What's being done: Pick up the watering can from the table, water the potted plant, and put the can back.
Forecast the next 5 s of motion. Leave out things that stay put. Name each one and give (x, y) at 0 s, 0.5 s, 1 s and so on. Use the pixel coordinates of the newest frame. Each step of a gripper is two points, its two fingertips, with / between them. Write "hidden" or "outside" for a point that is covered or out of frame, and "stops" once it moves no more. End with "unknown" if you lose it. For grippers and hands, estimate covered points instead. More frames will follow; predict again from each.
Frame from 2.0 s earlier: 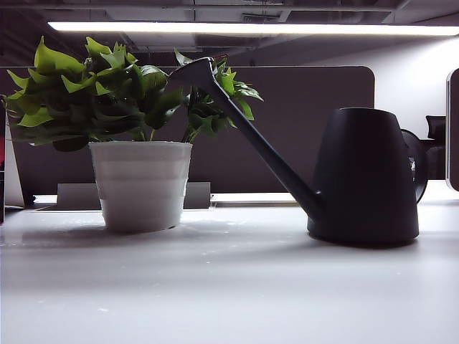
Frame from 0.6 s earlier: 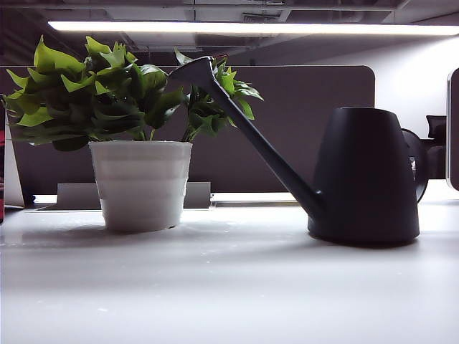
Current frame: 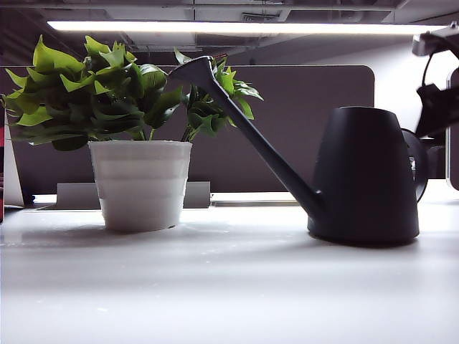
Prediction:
black watering can: (346, 171) (347, 170) (342, 169) (346, 168) (343, 93) (336, 30) (337, 61) (332, 72) (323, 70) stops
left gripper: outside outside outside outside outside outside (103, 27)/(100, 33) (108, 50)/(105, 55) (108, 52)/(105, 57) (106, 56)/(102, 60) (103, 58)/(99, 63)
right gripper: (416, 136)/(406, 138) (409, 158)/(393, 157) (403, 161)/(394, 159) (405, 156)/(400, 153) (398, 79)/(394, 76) (389, 7)/(385, 4) (381, 29)/(376, 25) (368, 34)/(364, 31) (357, 31)/(352, 27) stops

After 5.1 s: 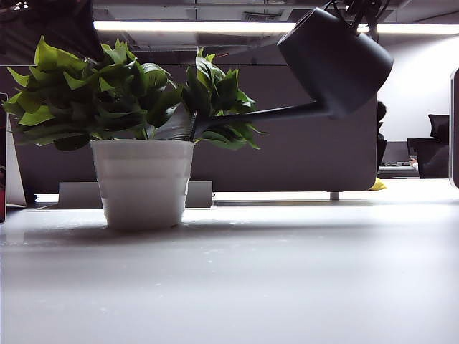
black watering can: (321, 72) (321, 66) (331, 12) (341, 61) (348, 118) (344, 157) (345, 169) stops
left gripper: (103, 58)/(99, 63) (103, 58)/(99, 63) (103, 48)/(98, 53) outside outside (139, 25)/(137, 32) (139, 31)/(137, 38) (139, 33)/(136, 39) (138, 35)/(136, 41) (137, 37)/(134, 43) (133, 37)/(131, 44)
right gripper: (356, 32)/(351, 29) (355, 28)/(350, 25) (384, 0)/(379, 0) (398, 43)/(394, 41) (410, 102)/(407, 100) (407, 147)/(404, 144) (405, 156)/(402, 154) (403, 155)/(401, 152) (401, 155)/(399, 149) (407, 157)/(399, 148) (419, 153)/(414, 146)

